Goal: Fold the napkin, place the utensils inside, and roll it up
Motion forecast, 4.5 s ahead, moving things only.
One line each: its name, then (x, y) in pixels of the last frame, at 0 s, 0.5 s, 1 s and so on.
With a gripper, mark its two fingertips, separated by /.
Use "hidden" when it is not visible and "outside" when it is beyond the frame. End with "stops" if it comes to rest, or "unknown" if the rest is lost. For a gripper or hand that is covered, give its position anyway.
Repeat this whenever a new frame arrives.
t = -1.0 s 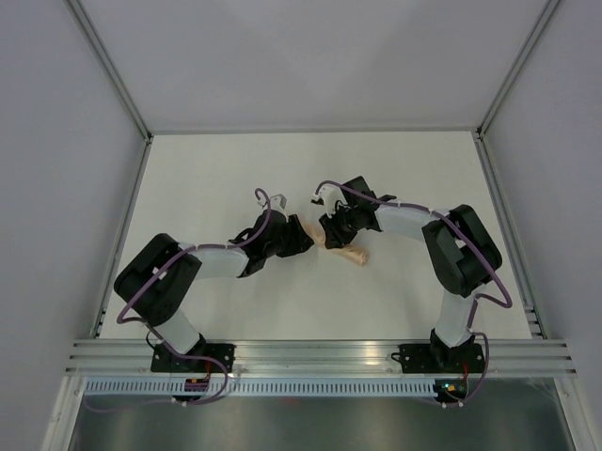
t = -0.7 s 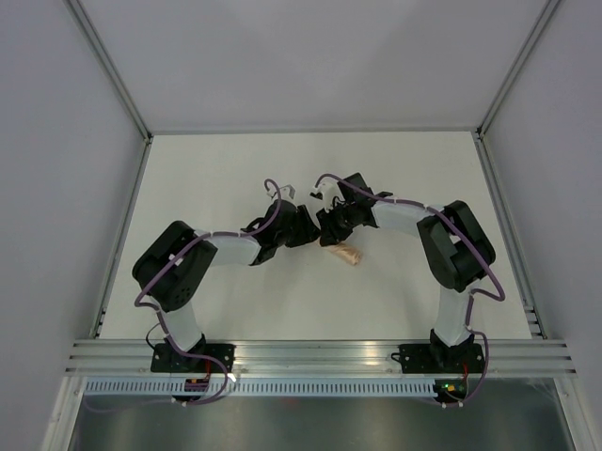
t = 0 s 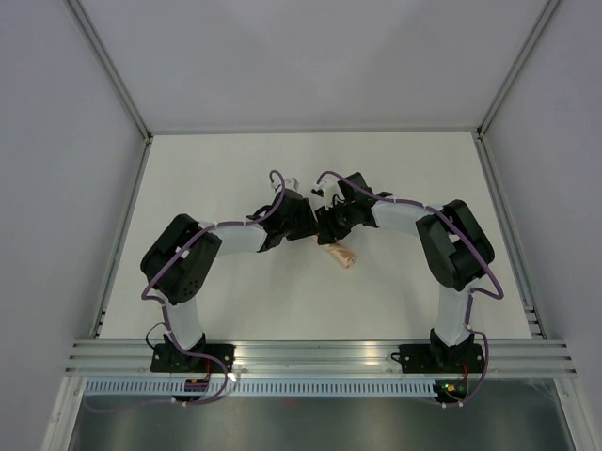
rolled peach napkin: (321, 237) (318, 235) (317, 231) (318, 225) (320, 224) stops
robot's left gripper: (306, 230)/(318, 227) (304, 226)/(316, 224) (306, 221)/(318, 220) (306, 216)/(318, 217) (309, 212)/(321, 215) (311, 210)/(323, 215) (313, 209)/(326, 214) (317, 197)/(330, 203) (274, 194)/(289, 197) (262, 213)/(278, 216)
robot's right gripper: (319, 242)/(324, 238) (317, 245)/(325, 238) (321, 247)/(331, 239) (331, 234)/(341, 227) (339, 221)/(350, 215) (341, 219)/(352, 214) (341, 218)/(352, 213) (344, 216)/(355, 211) (366, 205)/(379, 200) (389, 201)/(404, 193)

